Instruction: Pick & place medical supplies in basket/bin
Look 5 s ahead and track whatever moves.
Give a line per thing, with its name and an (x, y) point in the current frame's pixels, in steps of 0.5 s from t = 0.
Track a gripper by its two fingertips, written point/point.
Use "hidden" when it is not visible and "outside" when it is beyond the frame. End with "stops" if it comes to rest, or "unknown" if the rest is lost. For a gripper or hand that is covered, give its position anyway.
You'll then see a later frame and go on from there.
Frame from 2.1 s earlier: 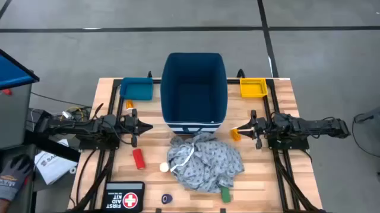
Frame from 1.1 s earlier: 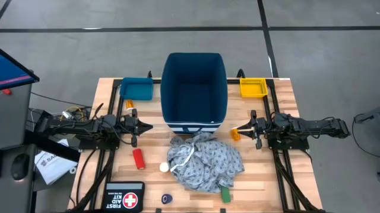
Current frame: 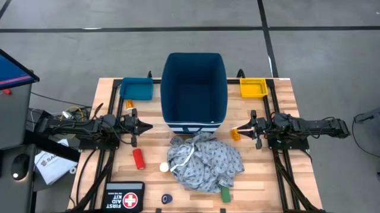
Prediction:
robot's left gripper: (153, 127)/(153, 127) (152, 130)/(152, 130) (153, 138)/(153, 138) (148, 156)/(147, 155) (153, 138)/(142, 140) (137, 198)/(121, 204) outside (174, 190)/(168, 205) (188, 174)/(186, 189) (189, 164)/(191, 179) (188, 156)/(190, 170)
robot's right gripper: (237, 132)/(237, 129) (237, 132)/(237, 129) (237, 130)/(237, 127) (257, 111)/(255, 108) (254, 115)/(251, 113) (251, 120)/(242, 119) (268, 122)/(254, 119) (290, 142)/(270, 139) (306, 153)/(284, 151) (300, 153)/(279, 151) (297, 156)/(276, 153)

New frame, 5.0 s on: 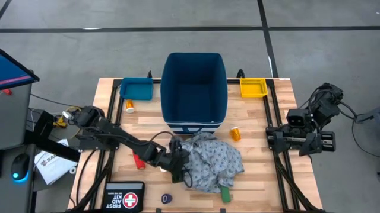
grey patterned hospital gown: (205, 163) (208, 163) (211, 163) (211, 163) (206, 165) (198, 143) (191, 121) (178, 84) (177, 62) (189, 63) (197, 71)
robot's left gripper: (188, 156)/(189, 170) (192, 161)/(194, 174) (192, 162)/(195, 171) (193, 167)/(193, 167) (194, 163)/(194, 164) (196, 156)/(196, 157) (190, 142)/(190, 143) (158, 81)/(158, 83) (184, 35)/(184, 36) (192, 50)/(193, 51) (193, 68)/(193, 68)
robot's right gripper: (297, 155)/(277, 153) (294, 157)/(274, 154) (290, 160)/(270, 157) (289, 158)/(269, 155) (287, 157)/(268, 154) (287, 158)/(268, 154) (286, 158)/(267, 152) (286, 157)/(267, 151) (286, 157)/(267, 149) (288, 156)/(269, 146) (290, 159)/(271, 148)

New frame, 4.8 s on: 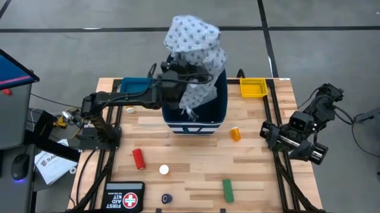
grey patterned hospital gown: (196, 64) (198, 82) (196, 92) (195, 96) stops
robot's left gripper: (192, 56)/(193, 57) (195, 76)/(195, 76) (192, 88)/(195, 88) (192, 82)/(199, 88) (190, 120)/(188, 126) (173, 138)/(165, 150) (151, 146)/(147, 161) (135, 171)/(132, 185) (152, 183)/(148, 198) (160, 177)/(152, 192) (167, 166)/(162, 180)
robot's right gripper: (288, 157)/(269, 147) (293, 162)/(273, 151) (294, 162)/(274, 152) (294, 162)/(274, 152) (293, 160)/(273, 151) (293, 155)/(273, 146) (292, 148)/(273, 139) (290, 153)/(271, 144) (293, 154)/(273, 146) (290, 154)/(270, 146) (290, 154)/(270, 146)

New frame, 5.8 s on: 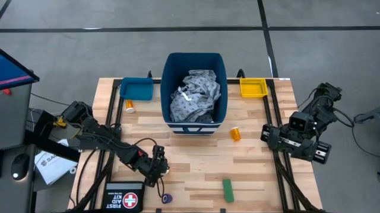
orange pill bottle with white cap: (164, 170) (164, 170) (164, 170) (164, 167) (156, 151) (147, 124) (141, 94) (139, 80) (139, 78) (141, 79) (145, 82)
robot's left gripper: (167, 161)/(163, 175) (166, 162)/(164, 175) (167, 164)/(165, 174) (167, 164)/(166, 172) (156, 145)/(157, 153) (144, 121)/(148, 127) (137, 89)/(143, 93) (133, 73)/(140, 75) (133, 77)/(140, 77) (135, 78)/(142, 78) (139, 80)/(145, 80)
robot's right gripper: (290, 155)/(270, 147) (290, 155)/(270, 147) (289, 156)/(270, 148) (289, 156)/(270, 148) (290, 156)/(270, 148) (289, 156)/(269, 148) (294, 149)/(275, 140) (281, 136)/(265, 126) (275, 129)/(260, 119) (278, 122)/(264, 113) (278, 122)/(264, 113)

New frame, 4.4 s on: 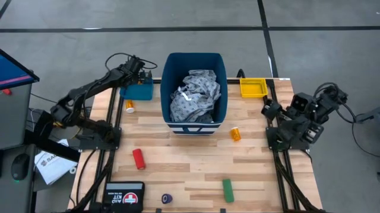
orange pill bottle with white cap: (140, 79) (144, 81) (144, 85) stops
robot's left gripper: (135, 76)/(141, 76) (138, 79)/(145, 79) (139, 80)/(146, 80) (141, 83)/(147, 83) (140, 84)/(146, 84) (140, 83)/(148, 84) (141, 78)/(149, 79) (147, 90)/(152, 92) (139, 92)/(144, 94) (121, 102)/(128, 101) (123, 109)/(131, 107)
robot's right gripper: (279, 123)/(264, 114) (278, 122)/(264, 113) (278, 122)/(264, 113) (280, 121)/(265, 112) (279, 121)/(265, 112) (279, 122)/(264, 112) (279, 122)/(264, 112) (278, 123)/(264, 113) (278, 125)/(263, 115) (274, 128)/(260, 118) (272, 128)/(258, 118)

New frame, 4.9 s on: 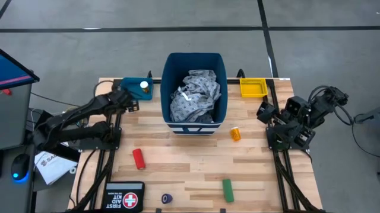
robot's left gripper: (122, 108)/(130, 107) (126, 108)/(133, 107) (126, 109)/(133, 107) (129, 112)/(135, 111) (137, 124)/(142, 123) (138, 149)/(143, 148) (137, 155)/(144, 154) (141, 159)/(148, 159) (140, 160)/(150, 159) (138, 165)/(144, 165) (146, 137)/(148, 147)
robot's right gripper: (271, 128)/(258, 118) (274, 126)/(260, 116) (275, 124)/(261, 114) (275, 123)/(261, 114) (275, 126)/(260, 116) (272, 128)/(257, 119) (274, 136)/(259, 126) (279, 141)/(262, 131) (280, 141)/(263, 131) (281, 140)/(264, 129) (276, 133)/(261, 123)

